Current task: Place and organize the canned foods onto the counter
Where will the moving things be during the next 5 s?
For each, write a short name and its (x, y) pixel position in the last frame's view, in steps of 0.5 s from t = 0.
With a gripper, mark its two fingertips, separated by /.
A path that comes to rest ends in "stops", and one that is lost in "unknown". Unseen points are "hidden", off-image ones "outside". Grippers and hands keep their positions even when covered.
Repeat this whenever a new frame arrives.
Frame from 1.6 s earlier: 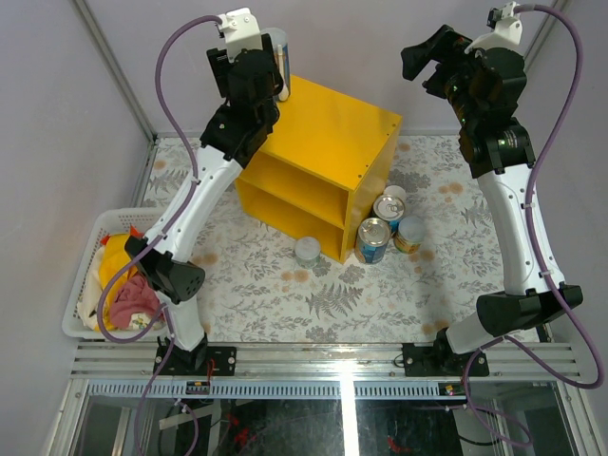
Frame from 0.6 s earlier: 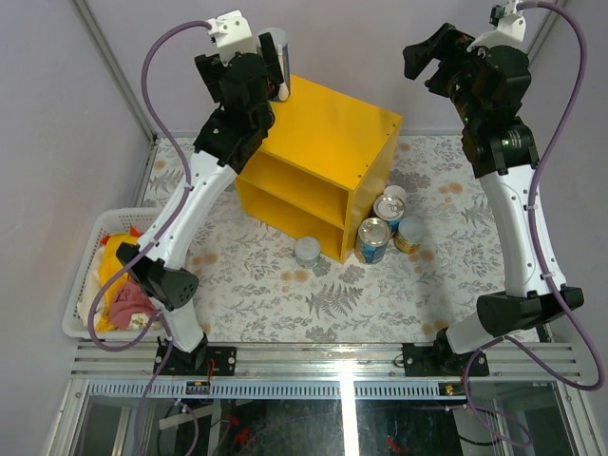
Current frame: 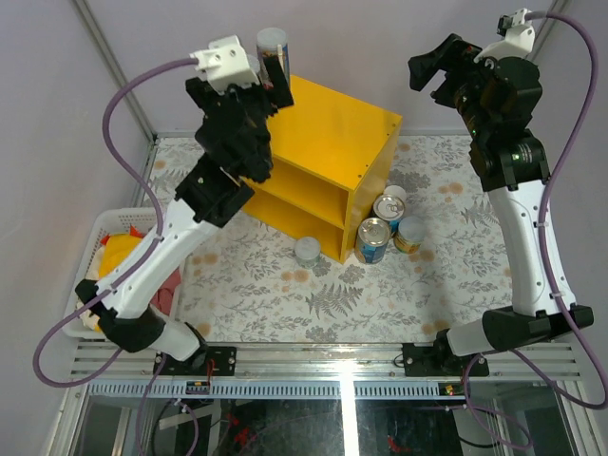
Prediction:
blue soup can: (372, 240) (372, 240) (372, 240) (372, 240) (372, 240) (372, 240) (372, 240) (372, 241) (370, 247) (361, 261) (348, 275)
robot's left gripper: (221, 79)/(267, 65) (280, 179)/(326, 180) (290, 245)/(330, 250) (305, 268)/(341, 278) (309, 275)/(345, 287) (305, 275)/(340, 288) (302, 274)/(336, 288) (302, 275)/(336, 290) (307, 279)/(339, 295) (319, 289)/(349, 309) (325, 295)/(354, 317)
robot's right gripper: (412, 59)/(447, 71) (418, 107)/(454, 117) (420, 149)/(456, 158) (404, 196)/(436, 205) (377, 218)/(405, 229) (369, 218)/(396, 232) (369, 214)/(395, 229) (368, 216)/(394, 230) (366, 222)/(389, 234) (363, 241)/(383, 251) (349, 261)/(370, 269)

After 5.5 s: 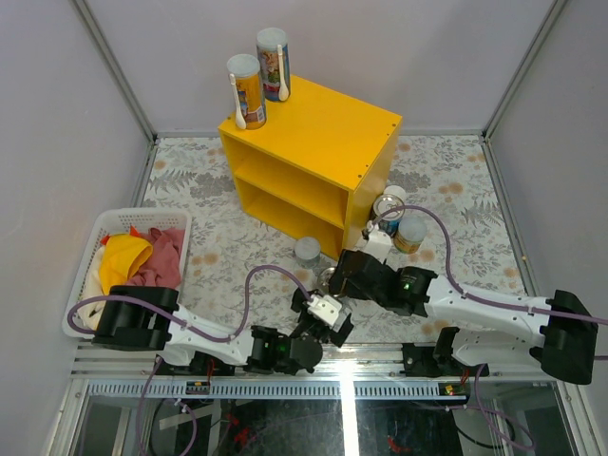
blue soup can: (333, 289) (333, 290) (334, 289) (335, 289) (336, 289) (341, 278) (347, 260) (342, 193) (332, 113) (320, 98) (313, 91)
robot's left gripper: (320, 293)/(350, 314) (313, 294)/(343, 313) (318, 286)/(349, 304) (320, 280)/(351, 296) (325, 276)/(353, 290) (328, 275)/(355, 292) (337, 253)/(369, 272) (320, 174)/(361, 187) (305, 87)/(347, 92) (292, 77)/(329, 79) (288, 73)/(324, 74)
robot's right gripper: (330, 281)/(353, 285) (336, 278)/(366, 280) (353, 268)/(384, 271) (364, 267)/(395, 270) (369, 266)/(401, 268) (373, 262)/(406, 264) (383, 256)/(415, 260) (386, 245)/(417, 250) (392, 223)/(423, 232) (397, 214)/(427, 224) (393, 211)/(424, 222)

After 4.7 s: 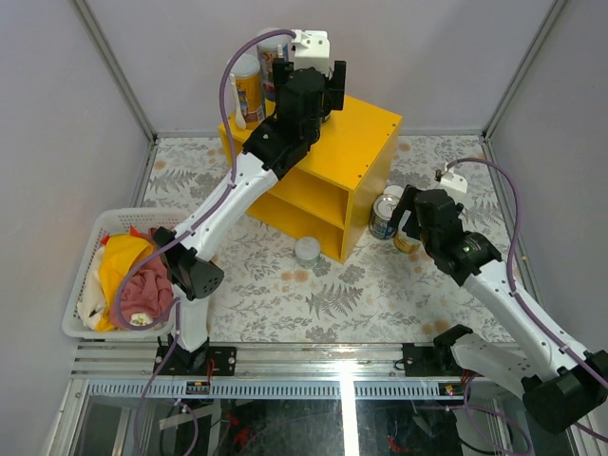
blue soup can: (387, 217) (387, 217) (387, 217) (387, 217) (387, 217) (387, 217) (387, 217) (387, 217) (386, 217) (384, 220) (375, 236)
robot's left gripper: (288, 76)/(324, 76) (288, 71)/(324, 72) (291, 69)/(327, 70) (292, 69)/(327, 70) (293, 69)/(331, 71) (292, 65)/(333, 65) (287, 57)/(332, 58) (312, 117)/(359, 127) (309, 183)/(354, 196) (303, 218)/(345, 228) (305, 251)/(343, 265)
robot's right gripper: (395, 211)/(426, 222) (392, 210)/(424, 221) (392, 210)/(423, 220) (389, 209)/(420, 219) (386, 209)/(417, 218) (386, 207)/(418, 217) (388, 199)/(418, 210) (387, 188)/(415, 201) (384, 188)/(409, 200) (382, 197)/(401, 206) (373, 212)/(393, 219)

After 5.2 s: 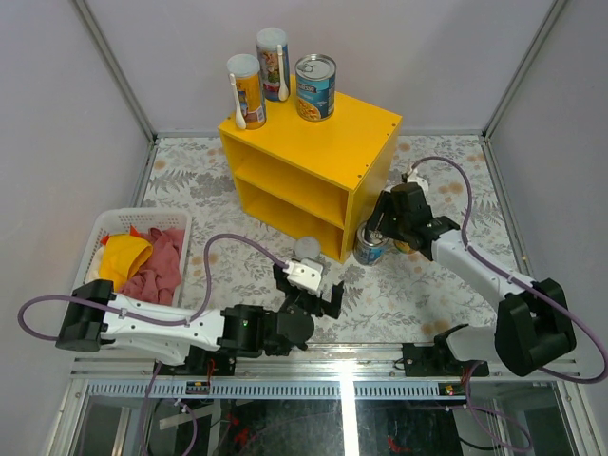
blue soup can: (371, 243) (356, 261) (341, 274) (336, 276) (335, 276) (336, 276) (337, 276) (337, 275) (338, 275) (338, 271) (337, 249)
robot's left gripper: (306, 267)/(342, 283) (306, 285)/(339, 303) (312, 288)/(344, 307) (313, 290)/(344, 308) (316, 287)/(348, 303) (318, 276)/(350, 288) (322, 267)/(354, 278) (324, 261)/(356, 271) (327, 261)/(353, 270) (329, 260)/(357, 273) (325, 238)/(358, 253)
robot's right gripper: (368, 222)/(388, 229) (356, 245)/(377, 251) (339, 267)/(359, 270) (338, 273)/(360, 274) (346, 263)/(371, 264) (351, 253)/(377, 255) (353, 252)/(379, 254) (354, 252)/(380, 254) (355, 253)/(379, 254) (362, 253)/(386, 255) (366, 255)/(389, 257)

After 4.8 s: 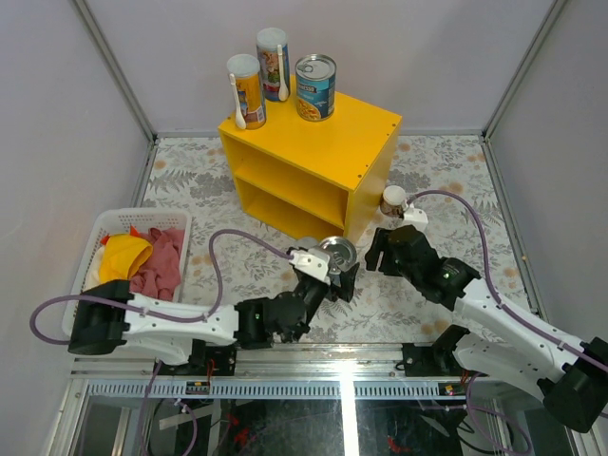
blue soup can: (336, 262) (326, 207) (301, 137) (288, 121) stops
robot's left gripper: (325, 249)/(356, 262) (307, 187)/(346, 198) (279, 122)/(319, 126) (265, 99)/(302, 99) (269, 100)/(305, 100) (269, 102)/(305, 102) (269, 102)/(304, 101) (266, 101)/(306, 100) (253, 84)/(297, 80) (270, 108)/(317, 111) (306, 194)/(349, 209)
robot's right gripper: (366, 255)/(390, 258) (364, 252)/(387, 255) (367, 240)/(390, 244) (372, 232)/(395, 237) (375, 230)/(399, 236) (378, 228)/(403, 235) (379, 227)/(404, 234) (380, 227)/(405, 234) (380, 227)/(405, 235) (394, 220)/(421, 229) (406, 190)/(430, 204)

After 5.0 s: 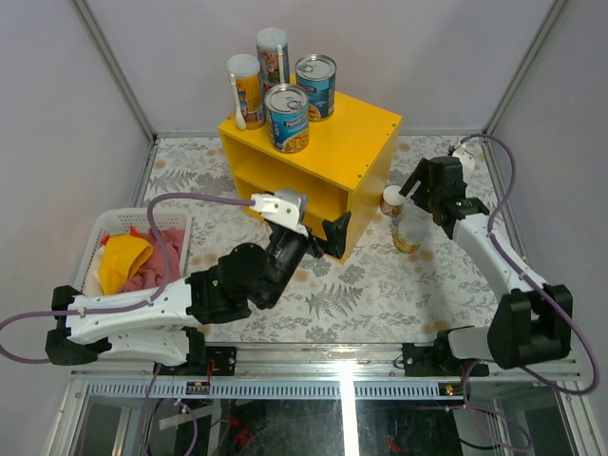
small can with white lid: (392, 200) (392, 200) (392, 201) (388, 210) (380, 222) (378, 224) (379, 224) (379, 225) (371, 237) (356, 262) (345, 276)
short yellow can with grey lid: (409, 234) (409, 234) (409, 234) (409, 236) (405, 248) (405, 257) (405, 257) (405, 257) (405, 257) (405, 257) hidden
robot's left gripper: (306, 197)/(349, 212) (313, 236)/(352, 256) (310, 240)/(349, 259) (306, 245)/(344, 264) (304, 258)/(339, 276) (303, 274)/(336, 293) (301, 277)/(334, 295) (296, 278)/(330, 295) (295, 281)/(328, 298) (298, 288)/(330, 305) (307, 294)/(337, 314)
robot's right gripper: (406, 188)/(430, 201) (402, 171)/(423, 185) (394, 184)/(413, 196) (384, 195)/(403, 206) (375, 210)/(394, 220) (371, 223)/(391, 233) (382, 212)/(404, 222) (378, 202)/(391, 209) (369, 217)/(382, 223) (354, 243)/(368, 248) (343, 257)/(357, 262)

